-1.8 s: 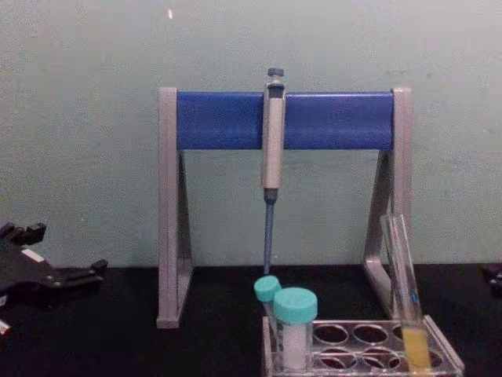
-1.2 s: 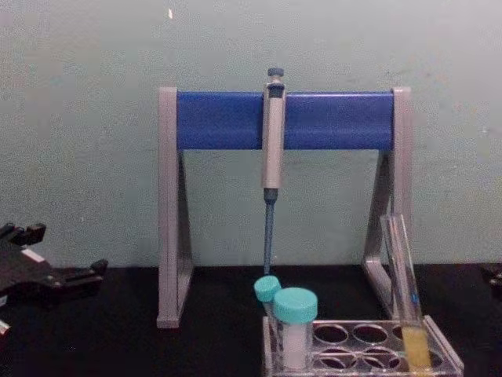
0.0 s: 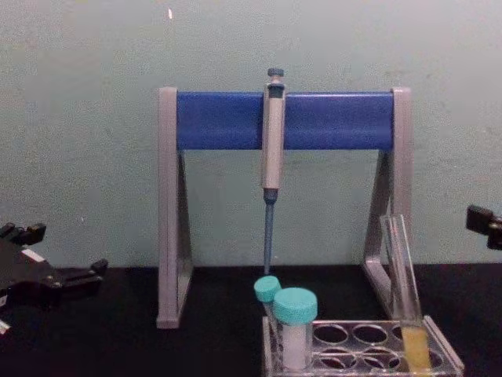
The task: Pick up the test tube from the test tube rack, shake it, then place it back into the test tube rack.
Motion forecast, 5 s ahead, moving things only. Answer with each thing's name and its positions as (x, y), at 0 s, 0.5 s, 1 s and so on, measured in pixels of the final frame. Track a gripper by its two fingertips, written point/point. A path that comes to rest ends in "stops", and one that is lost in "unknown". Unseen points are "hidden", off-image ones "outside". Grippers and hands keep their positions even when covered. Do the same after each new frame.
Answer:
robot's right gripper: (473, 213)/outside (419, 245)/(459, 205) (392, 258)/(431, 228) (379, 263)/(415, 234) (372, 274)/(407, 243) (371, 276)/(407, 246) (371, 276)/(407, 246) (371, 276)/(407, 245) (376, 270)/(400, 250) (386, 263)/(395, 256) (387, 263)/(395, 256)

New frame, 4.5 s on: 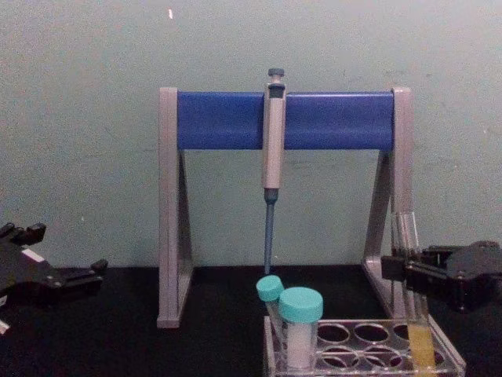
glass test tube with yellow liquid: (416, 304) (416, 304) (416, 303) (417, 288) (424, 263) (440, 229) (448, 218) (441, 204) (413, 193) (421, 197) (455, 189)
robot's right gripper: (386, 263)/(395, 256) (387, 263)/(395, 256) (387, 263)/(395, 256) (387, 244)/(396, 237) (397, 213)/(406, 207) (420, 173)/(430, 168) (431, 163)/(442, 159) (425, 151)/(436, 148) (390, 131)/(399, 128) (410, 156)/(415, 151) (434, 138)/(444, 132)

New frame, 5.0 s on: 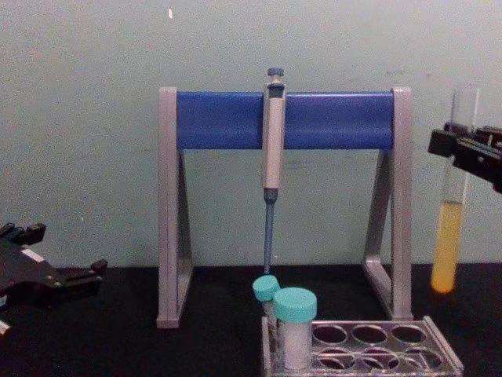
glass test tube with yellow liquid: (455, 189) (452, 191) (449, 193) (446, 195) (405, 170) (430, 208) (454, 199) (428, 181) (413, 195) (429, 227) (433, 252)
robot's right gripper: (434, 138)/(444, 132) (408, 106)/(415, 105) (414, 145)/(420, 142) (422, 145)/(432, 138) (390, 116)/(400, 112) (401, 143)/(407, 138) (447, 139)/(457, 135) (405, 125)/(415, 122) (393, 133)/(400, 129) (407, 168)/(414, 162) (411, 195)/(418, 189)

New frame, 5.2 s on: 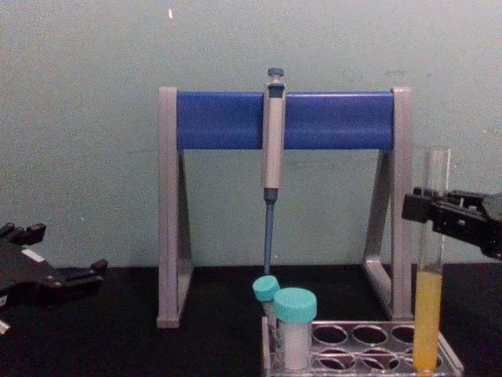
glass test tube with yellow liquid: (431, 260) (425, 279) (423, 290) (420, 300) (419, 306) (415, 306) (412, 306) stops
robot's right gripper: (407, 202)/(414, 196) (399, 224)/(406, 218) (397, 240)/(404, 233) (393, 253)/(400, 246) (390, 266)/(398, 259) (392, 269)/(399, 261) (392, 269)/(399, 262) (382, 278)/(402, 258) (379, 283)/(408, 252) (386, 247)/(418, 214) (454, 173)/outside

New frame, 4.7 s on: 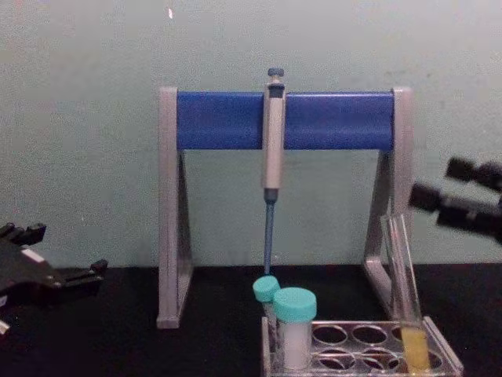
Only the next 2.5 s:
robot's right gripper: (409, 199)/(446, 170) (465, 215)/outside (456, 278)/outside (456, 276)/outside stops

